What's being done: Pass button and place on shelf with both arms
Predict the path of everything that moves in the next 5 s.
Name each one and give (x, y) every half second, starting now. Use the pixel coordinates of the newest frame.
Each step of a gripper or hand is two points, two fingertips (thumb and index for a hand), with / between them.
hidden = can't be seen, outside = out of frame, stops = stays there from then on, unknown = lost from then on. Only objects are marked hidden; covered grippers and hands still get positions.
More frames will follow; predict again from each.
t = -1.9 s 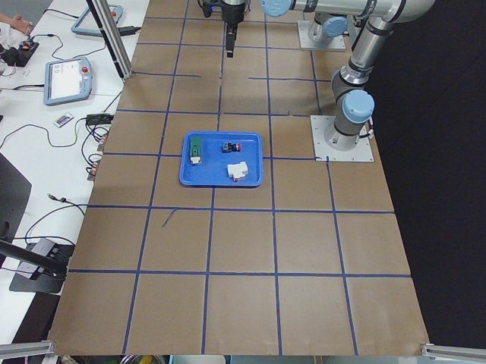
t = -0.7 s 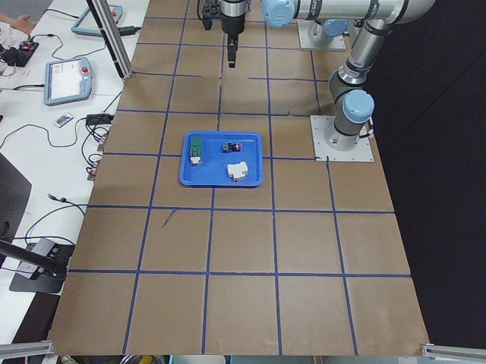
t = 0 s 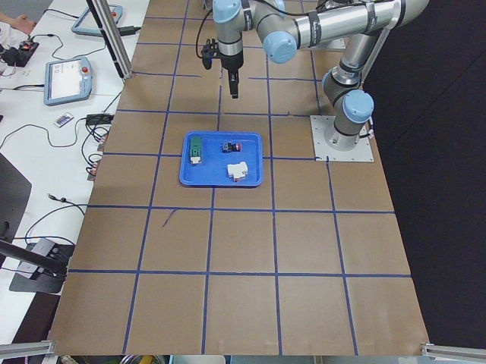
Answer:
black push button with red cap: (232, 147) (232, 147) (232, 147) (232, 147) (231, 146) (230, 136) (229, 126) hidden hidden hidden hidden
robot's left gripper: (236, 107)/(235, 90) (235, 142)/(235, 125) (236, 151)/(237, 134) (237, 153)/(236, 137) (238, 153)/(237, 140) (237, 149)/(236, 143) (236, 134)/(235, 127) (236, 83)/(234, 76) (241, 24)/(240, 16) (248, 4)/outside (249, 3)/outside

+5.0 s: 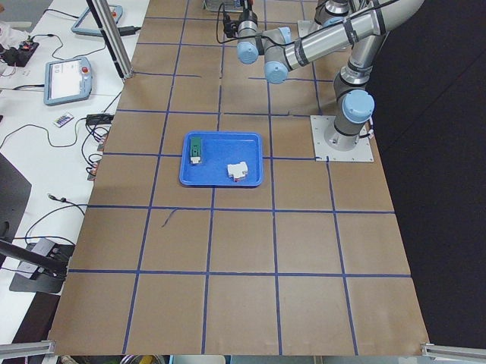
robot's right gripper: outside outside outside outside outside outside/(228, 3) outside/(232, 9) outside/(239, 11) outside/(240, 10) stops

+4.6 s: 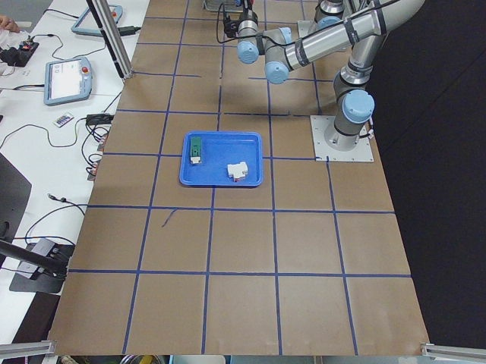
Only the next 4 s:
person's hand: (14, 28)/(19, 30) (17, 29)/(22, 32) (20, 30)/(26, 33) (22, 31)/(28, 34) stops
robot's left gripper: (249, 3)/outside (249, 12)/outside (234, 34)/(228, 13) (227, 60)/(220, 39) (226, 72)/(221, 53) (228, 65)/(226, 50) (227, 63)/(226, 48) stops
robot's right gripper: (235, 0)/(238, 8) outside/(238, 8) outside outside outside outside outside outside outside

